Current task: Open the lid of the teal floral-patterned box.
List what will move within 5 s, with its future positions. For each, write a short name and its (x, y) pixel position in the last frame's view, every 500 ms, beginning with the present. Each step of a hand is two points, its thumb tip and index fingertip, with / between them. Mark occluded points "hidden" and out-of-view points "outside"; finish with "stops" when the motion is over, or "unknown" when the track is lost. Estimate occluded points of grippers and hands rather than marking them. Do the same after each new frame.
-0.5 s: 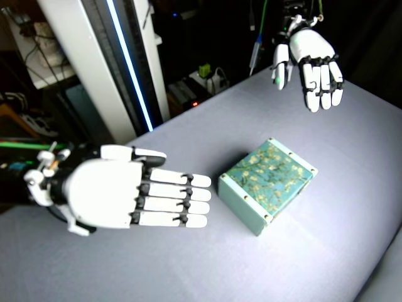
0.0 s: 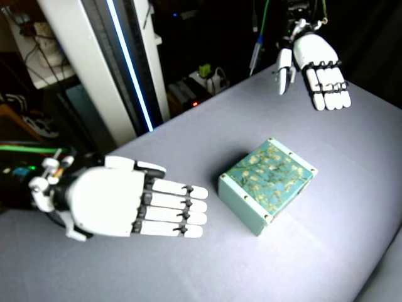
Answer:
left robot hand: (165, 172)/(207, 194) (169, 173)/(210, 195) (174, 174)/(214, 196) (183, 172)/(221, 193) (187, 171)/(226, 194) (188, 170)/(229, 192) (186, 165)/(230, 188) (187, 172)/(227, 195) (188, 173)/(227, 196) (190, 173)/(226, 196) (192, 169)/(229, 193)
right robot hand: (281, 94)/(320, 109) (272, 104)/(304, 125) (263, 115)/(288, 140) (260, 121)/(283, 149) (264, 123)/(285, 150) (265, 122)/(285, 149) (261, 118)/(280, 145) (263, 122)/(280, 148) (263, 124)/(281, 149) (263, 125)/(283, 151) (268, 123)/(286, 149)

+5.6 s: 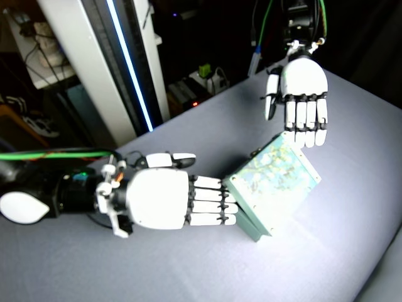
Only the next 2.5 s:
teal floral-patterned box: (271, 186) (273, 187) (279, 189) (285, 192) (291, 196) (291, 196)
left robot hand: (195, 158)/(231, 185) (199, 154)/(238, 181) (207, 150)/(252, 176) (215, 155)/(262, 180) (225, 163)/(271, 190) (219, 152)/(264, 174)
right robot hand: (268, 120)/(290, 145) (271, 118)/(297, 144) (274, 120)/(300, 144) (274, 123)/(304, 149) (270, 127)/(310, 156) (274, 115)/(308, 138)

